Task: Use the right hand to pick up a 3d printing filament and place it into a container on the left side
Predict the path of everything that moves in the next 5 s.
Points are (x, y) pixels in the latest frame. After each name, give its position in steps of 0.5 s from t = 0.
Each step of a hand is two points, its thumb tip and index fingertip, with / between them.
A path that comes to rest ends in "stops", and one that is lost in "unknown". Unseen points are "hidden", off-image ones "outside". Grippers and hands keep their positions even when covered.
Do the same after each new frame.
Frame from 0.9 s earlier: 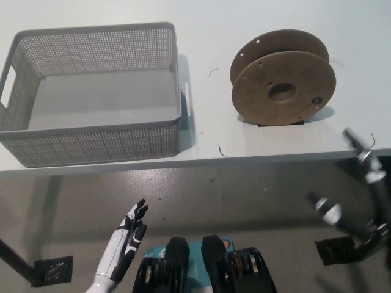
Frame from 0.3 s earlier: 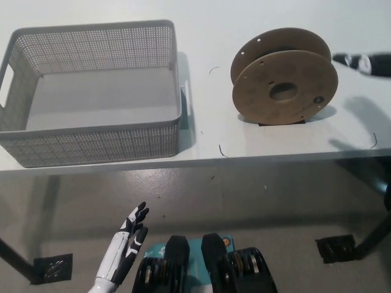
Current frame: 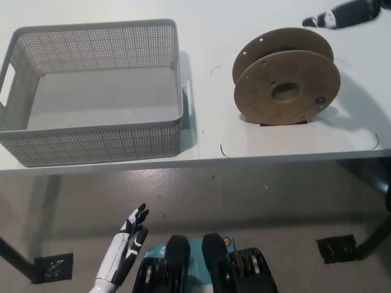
brown cardboard filament spool: (285, 76) (285, 76) (285, 76) (285, 76) (285, 76) (284, 78) (283, 78) (281, 74) (283, 62) (260, 21) (210, 2)
left robot hand: (146, 229)/(145, 204) (148, 230)/(147, 205) (148, 231)/(147, 206) (150, 231)/(150, 203) (151, 232)/(151, 203) (152, 233)/(152, 204) (151, 230)/(151, 200) (150, 226)/(150, 195) stops
right robot hand: (303, 23)/(324, 0) (279, 34)/(281, 0) (275, 39)/(266, 0) (286, 19)/(271, 0) (287, 49)/(265, 10) (282, 78)/(258, 36) (277, 81)/(255, 39) (266, 73)/(257, 31) (265, 55)/(274, 15) (249, 10)/(266, 2) outside

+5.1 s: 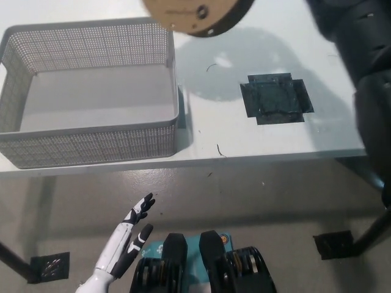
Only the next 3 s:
brown cardboard filament spool: (199, 0) (150, 28) (136, 64) (124, 84) (121, 87) stops
left robot hand: (152, 225)/(152, 193) (156, 228)/(158, 196) (161, 226)/(164, 193) (166, 223)/(168, 191) (166, 225)/(169, 194) (166, 229)/(168, 201) (167, 235)/(169, 208)
right robot hand: outside (129, 0)/(160, 0) (134, 27)/(152, 0) outside outside (260, 153)/(290, 95) (257, 246)/(273, 171)

